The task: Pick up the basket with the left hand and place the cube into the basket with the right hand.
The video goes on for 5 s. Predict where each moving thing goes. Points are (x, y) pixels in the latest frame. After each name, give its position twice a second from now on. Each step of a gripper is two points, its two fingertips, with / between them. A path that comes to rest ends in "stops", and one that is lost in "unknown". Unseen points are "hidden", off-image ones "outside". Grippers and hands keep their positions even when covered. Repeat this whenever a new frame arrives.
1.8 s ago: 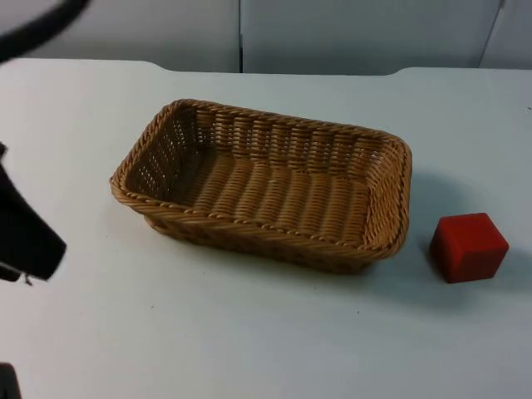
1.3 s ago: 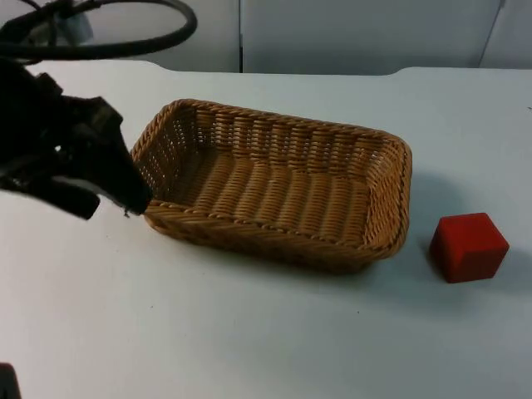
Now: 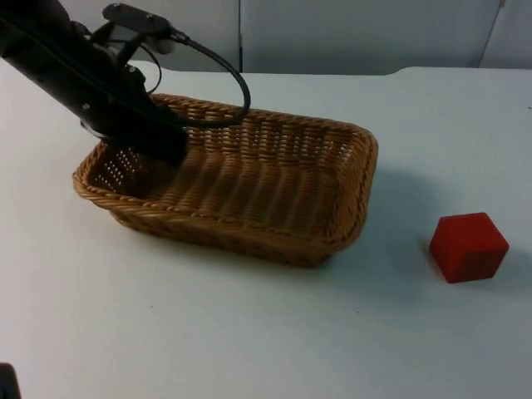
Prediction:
brown wicker basket: (230, 181) (220, 179) (210, 178) (202, 172) (199, 148) (196, 124) (195, 106) (199, 110) stops
left gripper: (177, 160)/(141, 150) (159, 144)/(119, 130) (141, 128)/(97, 110) (123, 109)/(78, 90) (107, 82)/(67, 66) (90, 54)/(57, 42) (77, 36)/(48, 27) (78, 53)/(48, 47) (79, 71)/(47, 67) stops

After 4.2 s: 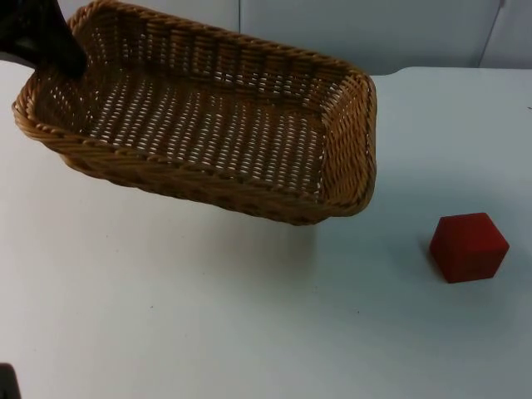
brown wicker basket: (202, 114) (201, 113) (200, 112) (200, 112) (200, 112) (199, 111) (198, 105) (196, 103) (199, 113) (202, 124) (211, 129)
red cube: (469, 248) (469, 248) (469, 248) (469, 248) (469, 248) (469, 248) (468, 245) (444, 211) (385, 139) (326, 67) (286, 49)
left gripper: (79, 72)/(47, 67) (79, 71)/(47, 67) (79, 70)/(47, 67) (79, 70)/(47, 67) (78, 70)/(47, 67) (78, 69)/(47, 66) (76, 65)/(46, 62) (75, 61)/(45, 59) (77, 69)/(46, 66) (80, 77)/(48, 73) (86, 82)/(53, 77)
right gripper: outside outside outside outside (460, 229)/(530, 226) (448, 238)/(515, 232) (441, 241)/(501, 232) (419, 206)/(474, 196) (359, 132)/(415, 122) (300, 58)/(356, 48) (260, 39)/(316, 28)

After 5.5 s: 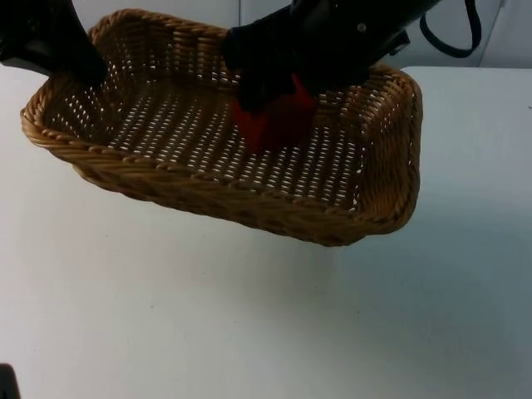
brown wicker basket: (229, 128) (225, 140) (247, 154) (254, 177) (259, 196) stops
red cube: (274, 112) (266, 126) (279, 139) (283, 164) (285, 185) stops
left gripper: (99, 81)/(63, 76) (100, 85)/(63, 79) (125, 111)/(91, 106) (151, 126)/(106, 135) (172, 138)/(117, 158) outside outside outside outside outside outside

